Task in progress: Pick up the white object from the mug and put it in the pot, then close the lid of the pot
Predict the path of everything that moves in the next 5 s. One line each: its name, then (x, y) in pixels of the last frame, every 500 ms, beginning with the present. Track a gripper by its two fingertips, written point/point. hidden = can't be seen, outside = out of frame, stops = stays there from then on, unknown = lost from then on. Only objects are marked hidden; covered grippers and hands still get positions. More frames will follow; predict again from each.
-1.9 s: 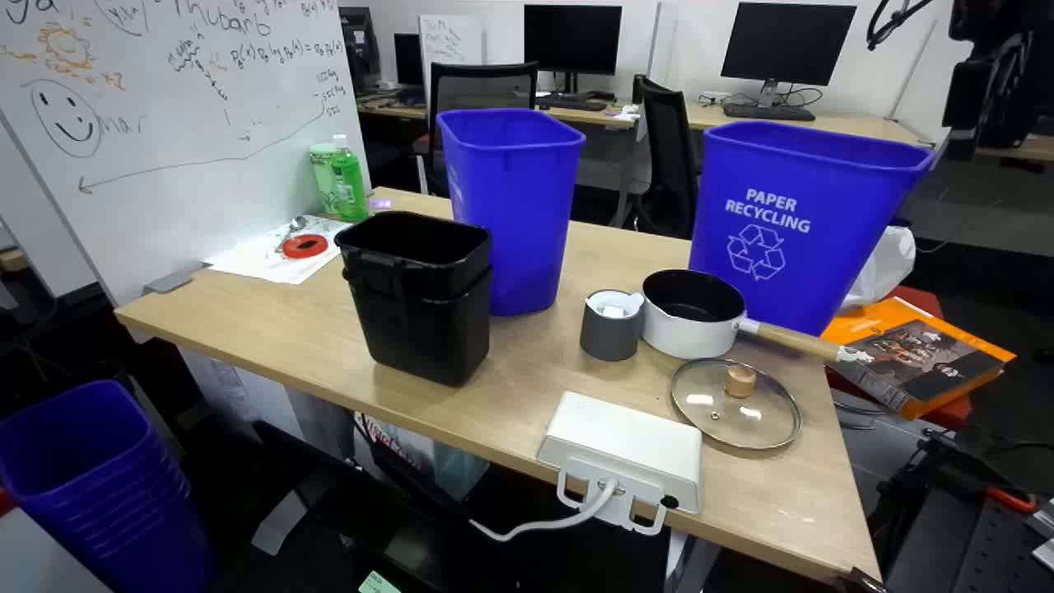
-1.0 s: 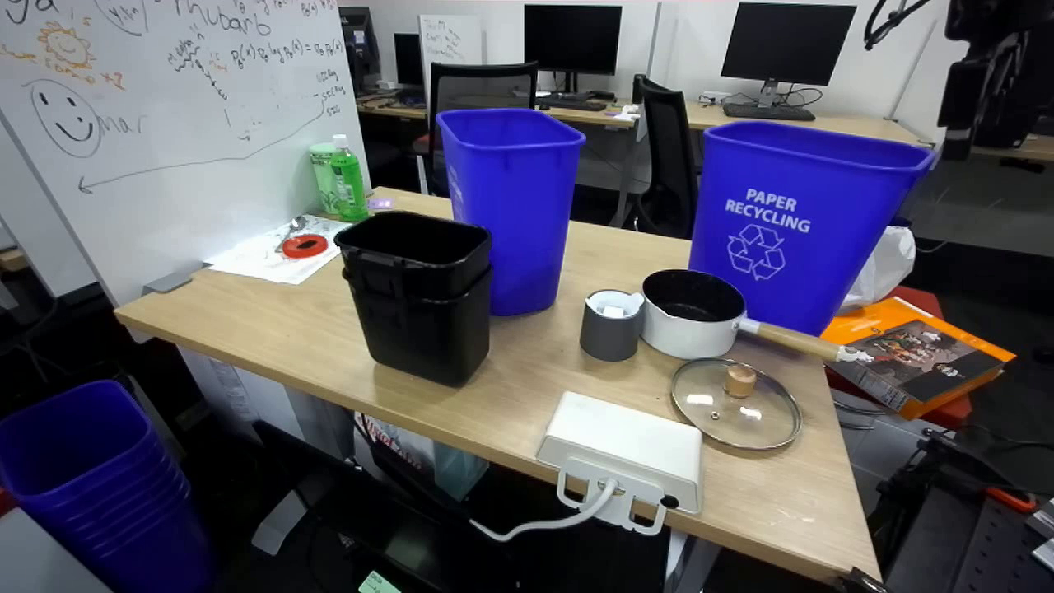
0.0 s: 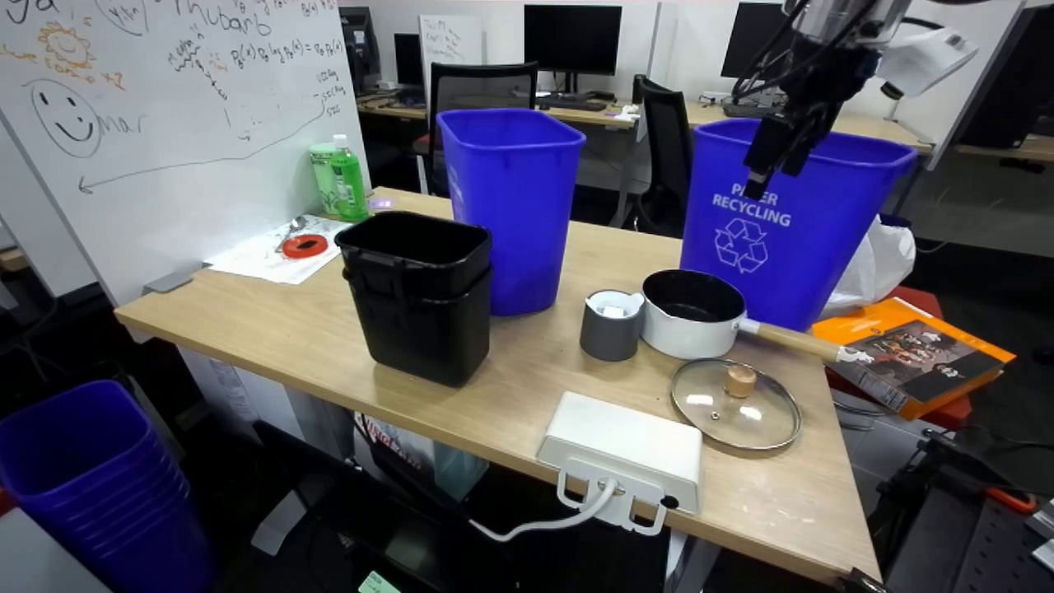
gripper: (787, 172)/(753, 195) (747, 188)/(711, 200) (773, 192)/(737, 203) (763, 223)/(727, 238) (715, 259)/(679, 281) (664, 271)/(626, 292) (646, 273)/(609, 293) (628, 282)/(608, 293) (627, 292)/(604, 305) (633, 299)/(612, 310) (630, 306)/(609, 316)

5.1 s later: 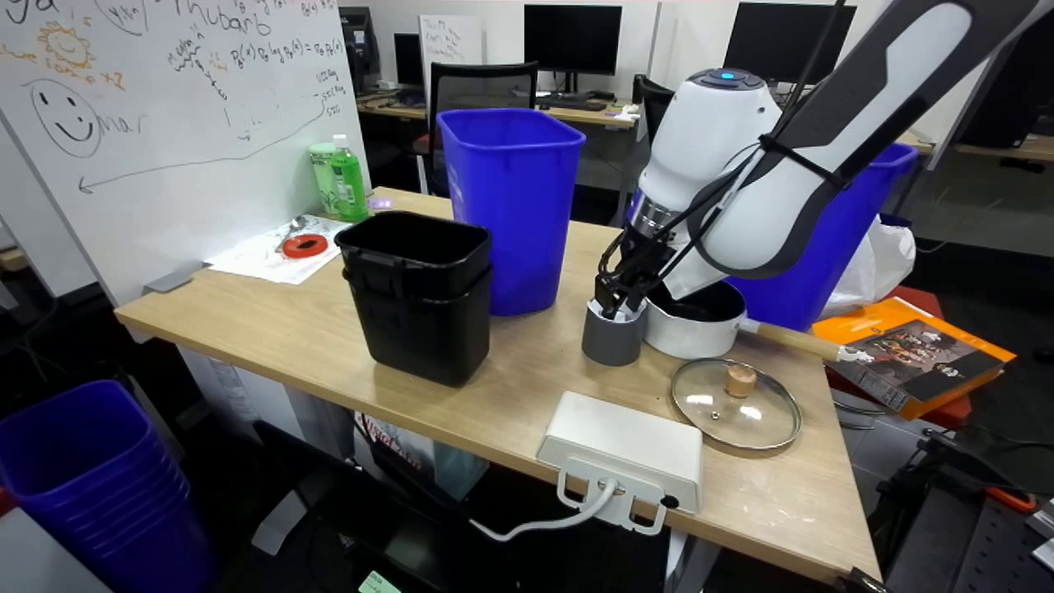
small white object: (618, 315) (621, 321) (634, 337) (640, 347) (642, 350) (644, 349) (647, 338) (623, 301) (640, 265) (672, 267) (700, 309)
gray mug: (613, 331) (616, 336) (629, 351) (636, 361) (639, 367) (642, 366) (645, 353) stops
gripper: (629, 307)/(608, 317) (630, 312)/(608, 323) (645, 328)/(623, 340) (649, 345)/(632, 357) (649, 351)/(637, 360) (651, 350)/(642, 358) (659, 334)/(649, 339) (636, 303)/(624, 304) (646, 258)/(636, 261) (691, 262)/(682, 267) (712, 267)/(693, 281)

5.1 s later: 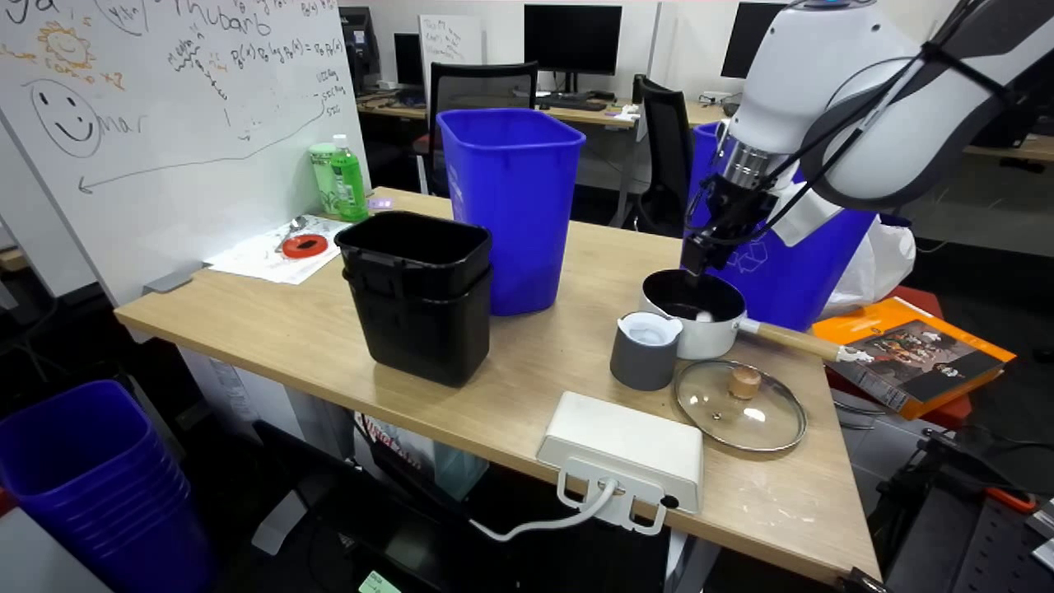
gripper: (714, 267)/(693, 282) (724, 259)/(688, 284) (742, 238)/(700, 262) (771, 230)/(726, 255) (771, 230)/(725, 255) (778, 249)/(733, 277) (815, 290)/(760, 314) (822, 307)/(764, 328) (821, 307)/(763, 328) (813, 331)/(749, 344) (790, 358)/(725, 364)

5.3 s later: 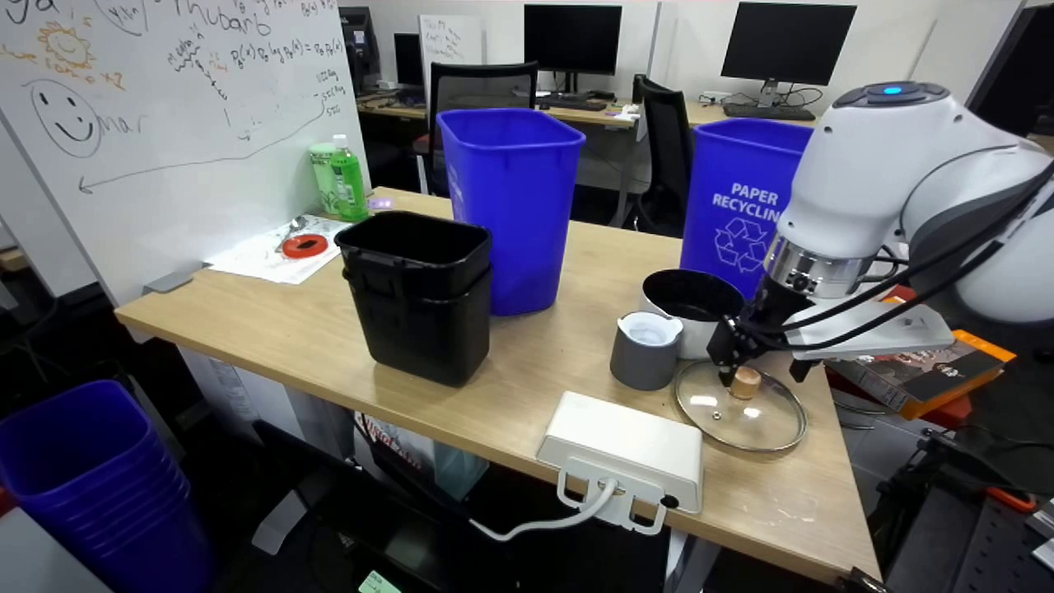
gray mug: (646, 351) (646, 351) (646, 351) (646, 351) (646, 351) (645, 350) (644, 349) (640, 347) (619, 337) stops
glass lid with wooden knob: (741, 404) (741, 404) (741, 404) (740, 404) (739, 405) (734, 410) (728, 414) (726, 401) (700, 364) (692, 315) (692, 283)
gripper: (790, 376)/(726, 382) (794, 383)/(732, 387) (784, 385)/(726, 387) (763, 388)/(731, 388) (754, 392)/(729, 393) (746, 400)/(722, 404) (740, 401)/(719, 409) (739, 385)/(719, 393) (715, 347)/(693, 353) (693, 285)/(671, 288) (711, 261)/(690, 267)

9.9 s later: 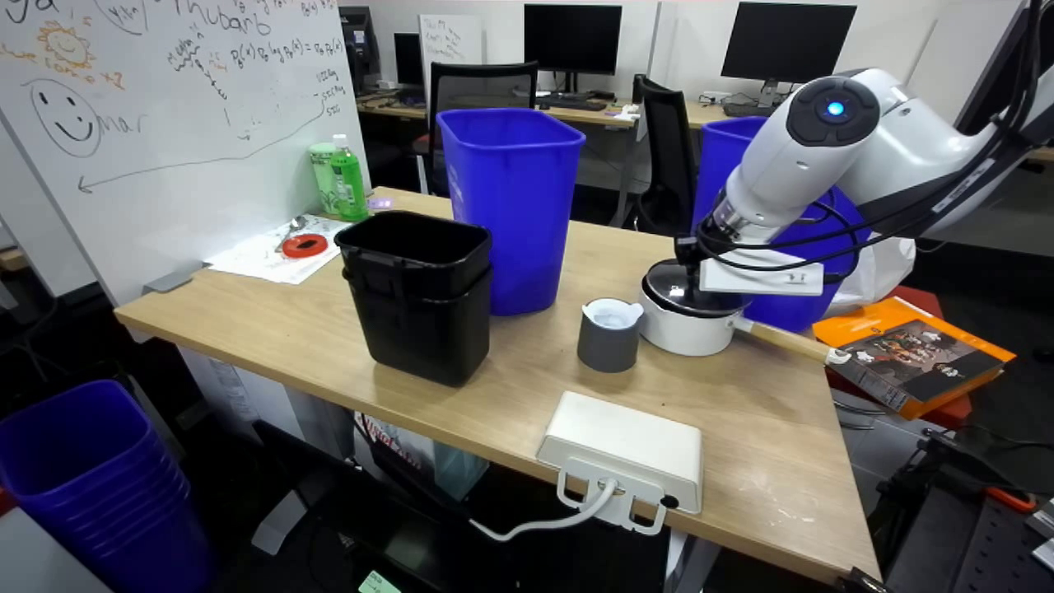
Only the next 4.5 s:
gripper: (712, 273)/(689, 273) (704, 271)/(682, 270) (700, 274)/(678, 273) (696, 276)/(673, 275) (713, 285)/(668, 280) (716, 290)/(661, 280) (715, 290)/(660, 280) (703, 285)/(671, 280) stops

